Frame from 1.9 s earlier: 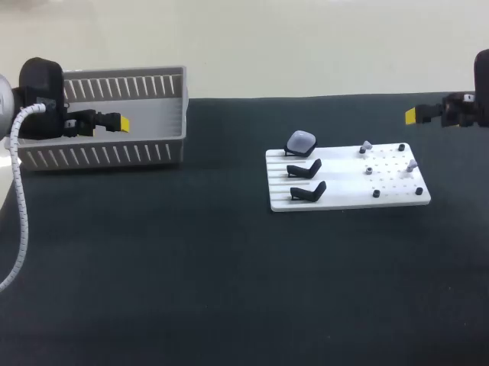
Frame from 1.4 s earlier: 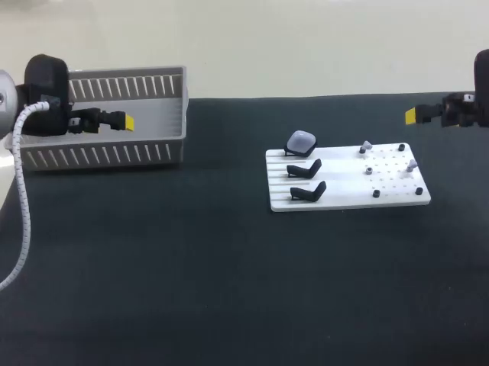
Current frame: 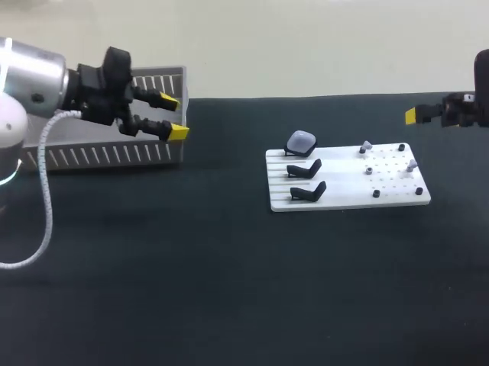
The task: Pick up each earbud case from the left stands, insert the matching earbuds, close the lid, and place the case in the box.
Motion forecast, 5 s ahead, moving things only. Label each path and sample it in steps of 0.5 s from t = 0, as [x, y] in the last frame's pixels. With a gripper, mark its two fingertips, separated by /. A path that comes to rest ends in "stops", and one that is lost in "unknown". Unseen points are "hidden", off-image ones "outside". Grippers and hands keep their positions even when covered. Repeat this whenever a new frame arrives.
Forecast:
robot's left gripper: [177, 108]/[186, 134] [194, 110]/[200, 136] [193, 113]/[200, 138] [218, 116]/[223, 145] [240, 121]/[245, 149] [257, 124]/[261, 148] [270, 129]/[273, 148] [279, 136]/[280, 150] [284, 137]/[285, 150] [290, 137]/[291, 148] [291, 137]/[291, 149]

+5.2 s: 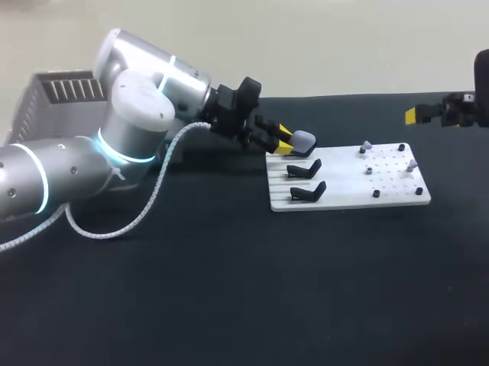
lavender earbud case: [301, 142] [301, 142] [301, 142] [301, 142] [301, 142] [301, 139] [297, 127] [291, 122] [290, 126] [295, 133] [295, 132]
robot's left gripper: [290, 140]/[290, 152] [290, 140]/[290, 152] [293, 139]/[293, 151] [294, 139]/[294, 150] [296, 140]/[296, 150] [298, 141]/[298, 150] [294, 129]/[294, 138] [288, 119]/[286, 129] [287, 124]/[285, 135] [293, 131]/[292, 142] [293, 130]/[292, 141]

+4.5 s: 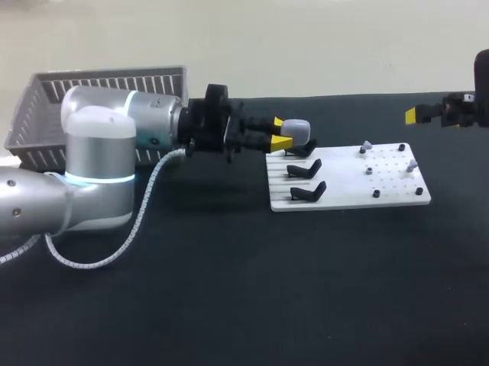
robot's right gripper: [408, 120]/[442, 123] [408, 120]/[441, 123] [364, 119]/[397, 106] [327, 138]/[367, 125] [308, 138]/[351, 123] [301, 137]/[345, 122] [301, 137]/[344, 123] [302, 135]/[345, 122] [309, 117]/[353, 103] [352, 136]/[399, 119] [386, 157]/[429, 139]

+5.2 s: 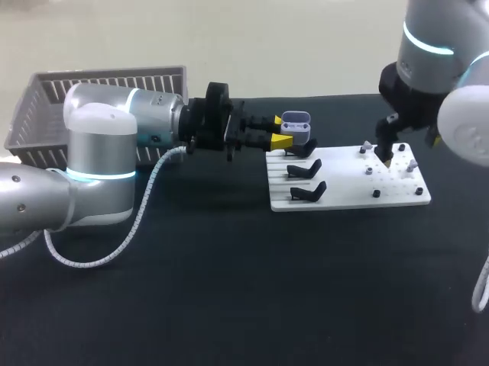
lavender earbud: [413, 165] [413, 165] [413, 165] [413, 165] [413, 165] [412, 164] [411, 162] [410, 160] [396, 151] [365, 132] [353, 122]
robot's right gripper: [388, 164]/[430, 145] [398, 166]/[428, 153] [406, 169]/[422, 162] [407, 169]/[421, 163] [408, 171]/[421, 165] [410, 169]/[422, 164] [411, 170]/[422, 166] [411, 167]/[419, 163] [394, 156]/[404, 154] [356, 131]/[366, 129] [350, 125]/[360, 123]

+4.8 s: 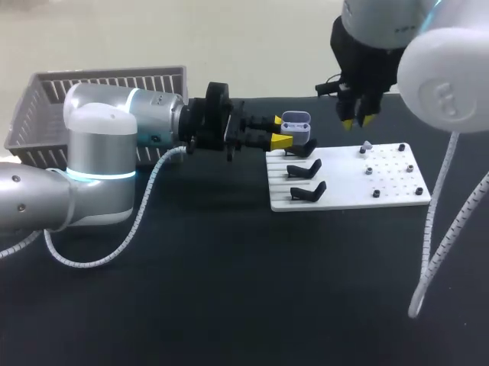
lavender earbud: [355, 123] [348, 120] [316, 110] [310, 108] [308, 108] [307, 110] [305, 112] [301, 111] [298, 117] stops
robot's right gripper: [351, 126]/[360, 124] [344, 124]/[354, 123] [314, 114]/[325, 113] [305, 111]/[315, 110] [309, 114]/[319, 115] [306, 117]/[314, 121] [307, 116]/[315, 120] [304, 113]/[310, 118] [300, 122]/[306, 126] stops

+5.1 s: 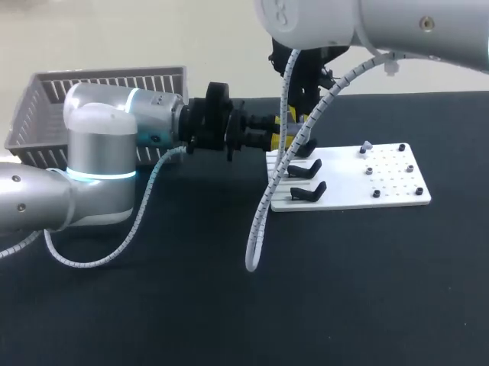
robot's right gripper: [302, 122]/[308, 126] [291, 118]/[306, 128] [301, 107]/[346, 129] [355, 115]/[403, 139] [368, 112]/[412, 139] [369, 114]/[415, 139] [364, 120]/[410, 134] [353, 128]/[398, 139] [358, 138]/[383, 146] [361, 144]/[377, 149] [363, 147]/[376, 151]

